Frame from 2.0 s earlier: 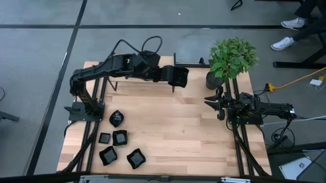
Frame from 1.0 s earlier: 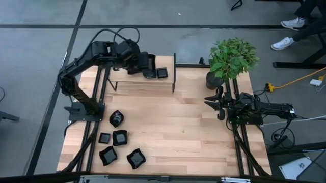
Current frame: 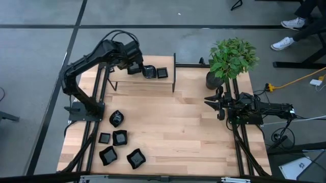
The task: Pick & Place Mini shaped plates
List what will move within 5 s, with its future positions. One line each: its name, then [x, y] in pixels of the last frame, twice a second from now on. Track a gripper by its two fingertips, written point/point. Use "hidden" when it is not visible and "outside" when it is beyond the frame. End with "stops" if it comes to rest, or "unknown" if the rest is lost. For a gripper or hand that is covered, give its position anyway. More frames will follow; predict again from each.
robot's left gripper: [128, 65]/[128, 65] [128, 66]/[128, 66] [128, 64]/[129, 64] [127, 67]/[132, 65] [122, 73]/[129, 70] [126, 80]/[135, 80] [133, 89]/[140, 90] [139, 101]/[141, 101] [142, 121]/[142, 121] [141, 126]/[142, 126] [134, 123]/[134, 123]

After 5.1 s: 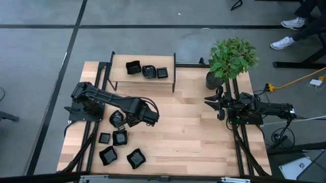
black curved mini plate: [117, 118] [116, 119] [116, 119] [116, 119] [116, 119] [116, 119] [117, 119] [122, 121] [132, 120] [143, 115] [149, 100]
robot's left gripper: [133, 123]/[133, 123] [123, 124]/[124, 123] [119, 117]/[122, 117] [118, 117]/[124, 117] [118, 120]/[127, 119] [120, 119]/[126, 118] [122, 118]/[123, 118] [129, 120]/[129, 120] [137, 120]/[137, 120] [149, 114]/[149, 114] [158, 104]/[158, 104]

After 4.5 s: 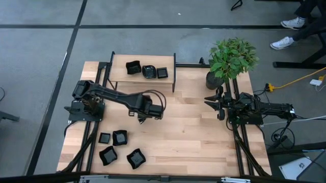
black curved mini plate: [143, 115] [149, 100] [155, 85] [159, 71] [160, 66] [157, 64] hidden hidden [150, 70] stops
robot's left gripper: [149, 114]/[149, 114] [158, 104]/[158, 104] [163, 91]/[163, 91] [162, 76]/[162, 76] [161, 72]/[161, 72] [155, 67]/[155, 67] [150, 65]/[150, 65] [151, 71]/[151, 71] [158, 62]/[158, 62] [155, 57]/[155, 57] [153, 59]/[153, 58]

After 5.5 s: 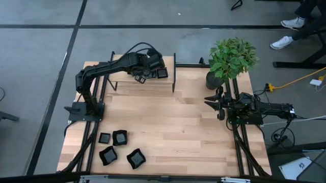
robot's left gripper: [150, 65]/[150, 65] [149, 66]/[150, 65] [149, 68]/[151, 64] [149, 71]/[154, 66] [152, 75]/[156, 73] [157, 81]/[157, 81] [157, 102]/[157, 102] [149, 122]/[149, 122] [130, 138]/[131, 138] [122, 140]/[123, 139] [121, 135]/[125, 132]

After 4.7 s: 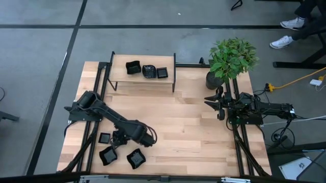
robot's left gripper: [120, 137]/[123, 135] [121, 136]/[127, 132] [121, 135]/[127, 131] [122, 135]/[125, 133] [125, 137]/[126, 136] [125, 136]/[125, 136] [121, 140]/[122, 139] [126, 132]/[126, 132] [127, 131]/[128, 130] [128, 133]/[130, 130] [128, 134]/[130, 131]

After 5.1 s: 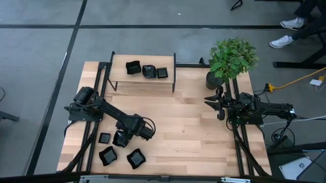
black wavy square plate: [121, 139] [121, 139] [122, 138] [148, 115] [153, 108] [155, 108] [162, 105] [166, 100] [163, 92] [158, 84] [152, 77]
robot's left gripper: [128, 134]/[130, 131] [129, 133]/[130, 131] [131, 132]/[131, 132] [143, 123]/[143, 123] [152, 112]/[152, 112] [157, 108]/[157, 108] [165, 105]/[165, 105] [169, 100]/[169, 100] [167, 92]/[167, 92] [158, 77]/[158, 77] [147, 64]/[147, 64]

